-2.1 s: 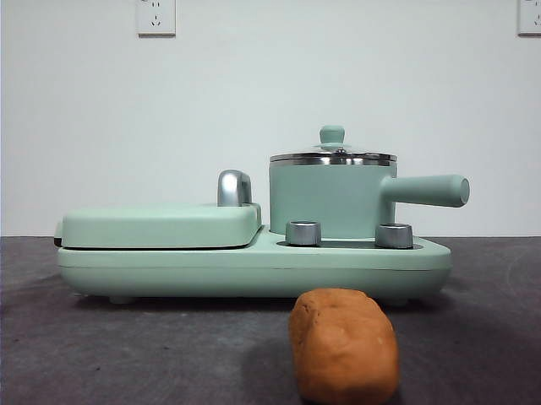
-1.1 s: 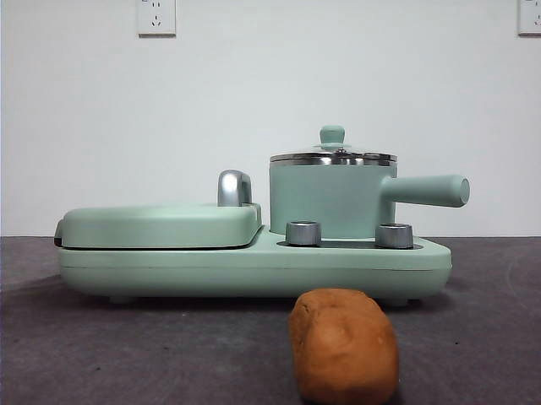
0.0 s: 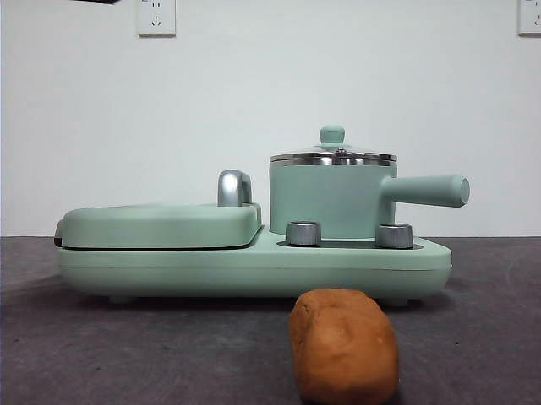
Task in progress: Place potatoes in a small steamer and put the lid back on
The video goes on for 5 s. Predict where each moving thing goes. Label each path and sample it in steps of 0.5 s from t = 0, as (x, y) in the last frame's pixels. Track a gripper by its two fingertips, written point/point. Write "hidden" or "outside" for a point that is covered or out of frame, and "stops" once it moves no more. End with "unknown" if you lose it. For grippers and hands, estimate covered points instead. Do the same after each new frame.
glass lid with green knob: (333, 149) (333, 149) (333, 149) (333, 149) (333, 149) (333, 149) (313, 128) (258, 78) (205, 79) (186, 82) (183, 82)
orange-brown potato: (343, 346) (343, 346) (343, 346) (343, 346) (343, 346) (343, 346) (343, 346) (343, 346) (343, 346) (343, 324) (338, 253)
left gripper: (119, 1)/(139, 0) (196, 24)/(238, 0) (263, 69)/(316, 26) (303, 112)/(354, 89) (311, 140)/(357, 131) (316, 145)/(355, 142) (302, 118)/(328, 116) (247, 59)/(274, 58) (194, 58)/(222, 60) (176, 62)/(204, 65) (174, 62)/(202, 65)
right gripper: outside outside outside outside outside outside outside (433, 19)/(506, 85) (310, 192)/(410, 236) (284, 306)/(384, 302) (299, 272)/(372, 242)

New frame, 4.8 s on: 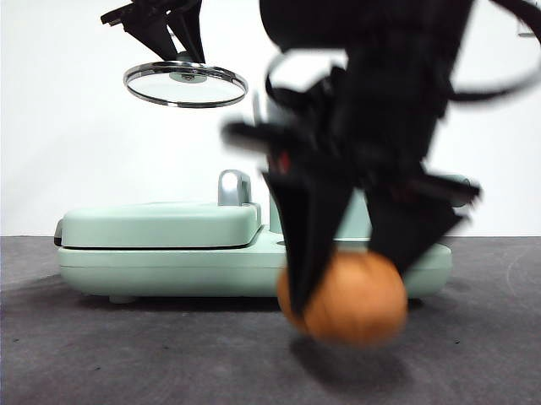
glass lid with green knob: (185, 82) (181, 83) (178, 84) (177, 84) (187, 84) (251, 73) (324, 114) (334, 145) (333, 148) stops
orange-brown potato: (342, 297) (329, 178) (324, 148) (335, 171) hidden hidden hidden hidden hidden hidden hidden
left gripper: (176, 62)/(204, 65) (171, 63)/(199, 66) (169, 63)/(197, 66) (168, 63)/(195, 67) (177, 62)/(205, 65) (238, 47)/(267, 48) (311, 100)/(339, 97) (321, 141)/(348, 139) (321, 142)/(347, 140) (313, 146)/(352, 142) (264, 76)/(317, 46)
right gripper: (298, 317)/(380, 281) (301, 193)/(356, 174) (306, 156)/(345, 148) (317, 177)/(354, 175) (319, 101)/(371, 110) (428, 3)/(493, 28) outside outside outside outside outside

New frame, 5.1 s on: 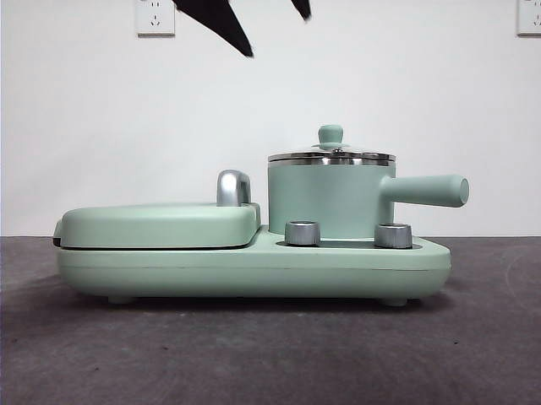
left gripper: (253, 57)/(308, 20) (153, 3)/(194, 0) outside outside outside outside outside outside outside outside outside

